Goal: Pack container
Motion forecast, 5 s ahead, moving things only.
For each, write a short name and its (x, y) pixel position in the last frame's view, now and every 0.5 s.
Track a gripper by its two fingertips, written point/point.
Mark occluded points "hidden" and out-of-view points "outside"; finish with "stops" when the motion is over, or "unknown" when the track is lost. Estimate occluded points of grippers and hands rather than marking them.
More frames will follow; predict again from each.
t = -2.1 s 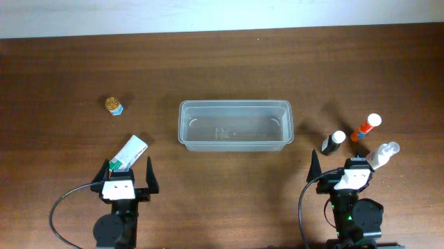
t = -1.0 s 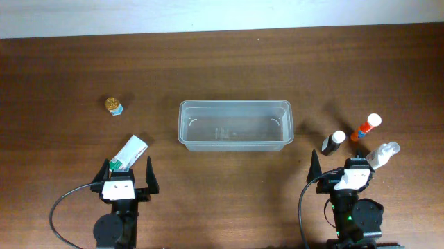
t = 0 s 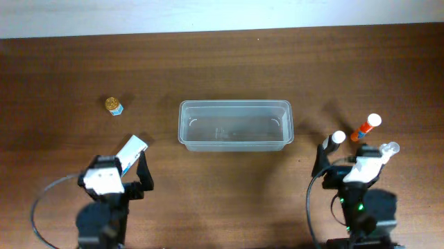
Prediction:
dark bottle with white cap: (333, 142) hidden (333, 142) (333, 142) (333, 142) (334, 143) (334, 143) (322, 115) (286, 111) (277, 117) (277, 119)
left gripper: (98, 155)/(142, 151) (99, 147)/(146, 144) (105, 147)/(150, 145) stops
right gripper: (320, 145)/(365, 145) (318, 134)/(368, 138) (317, 136)/(360, 142) (320, 139)/(357, 146) (328, 139)/(350, 145) (331, 138)/(346, 143) (332, 138)/(347, 143) (321, 110)/(337, 114) (282, 109)/(297, 107) (272, 115)/(287, 112) (287, 111)/(308, 111)

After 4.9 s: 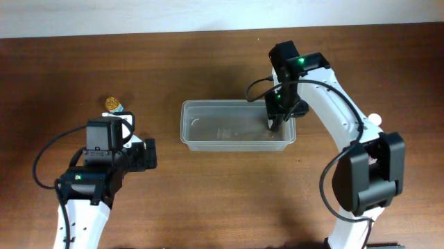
orange tube with white cap: (366, 127) (366, 127) (366, 127) (366, 127) (366, 127) (364, 126) (350, 119) (307, 111) (289, 126) (286, 128) (286, 128)
right gripper: (272, 117)/(287, 113) (349, 90)/(395, 99) (359, 113)/(395, 126) (362, 116)/(388, 125) (364, 118)/(382, 125) (364, 117)/(379, 124) (350, 112)/(366, 117) (306, 111)/(323, 108) (284, 124)/(300, 121) (277, 123)/(299, 119) (321, 115)/(354, 120)

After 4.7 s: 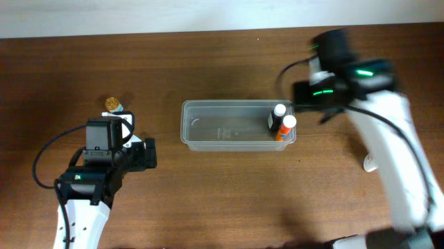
white bottle with clear cap: (380, 157) (380, 157) (380, 157) (380, 157) (377, 158) (338, 127) (296, 117) (279, 127) (276, 130) stops
right gripper: (296, 106)/(327, 104) (343, 122)/(377, 134) (379, 136)/(410, 155) (383, 140)/(400, 152) (383, 141)/(398, 151) (347, 122)/(363, 126) (298, 112)/(315, 111) (275, 121)/(291, 118) (271, 124)/(288, 121) (275, 111)/(303, 108) (306, 113)/(343, 119)

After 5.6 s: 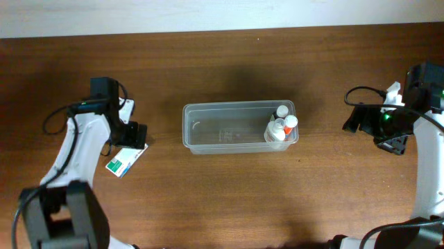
white and green medicine box: (127, 156) (127, 156) (127, 156) (186, 110) (223, 132) (222, 134) stops
left gripper: (107, 138)/(144, 144) (112, 144)/(140, 149) (117, 149)/(137, 154) (173, 109)/(192, 120) (214, 129)/(227, 142) (157, 112)/(183, 118) (100, 95)/(139, 93) (95, 98)/(131, 92) (104, 108)/(131, 102) (109, 112)/(127, 108) (145, 104)/(162, 105)

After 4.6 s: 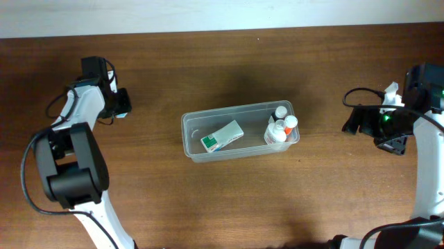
small jar with gold lid: (118, 109) hidden hidden (247, 118) (257, 121) (263, 122) stops
left gripper: (110, 112)/(126, 109) (154, 102)/(171, 104) (223, 124)/(237, 133) (235, 121)/(248, 131) (185, 99)/(215, 112) (130, 89)/(173, 94) (99, 104)/(146, 101) (102, 149)/(149, 148) (107, 169)/(152, 169) (109, 176)/(153, 176) (109, 176)/(153, 176)
right gripper: (343, 130)/(385, 148) (343, 130)/(385, 148) (343, 130)/(385, 148) (343, 130)/(385, 148) (324, 122)/(369, 132) (312, 109)/(359, 113) (329, 117)/(379, 123) (330, 156)/(379, 157) (327, 167)/(375, 167) (322, 159)/(370, 158) (316, 147)/(363, 142)

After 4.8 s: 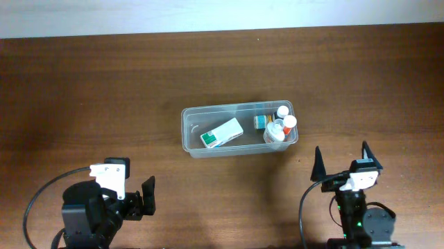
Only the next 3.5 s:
left gripper: (109, 176)/(153, 176) (109, 176)/(153, 176) (109, 176)/(153, 176) (110, 170)/(154, 171) (111, 162)/(154, 163) (112, 157)/(154, 158) stops
right gripper: (317, 146)/(365, 141) (314, 147)/(361, 143) (312, 149)/(356, 145) stops

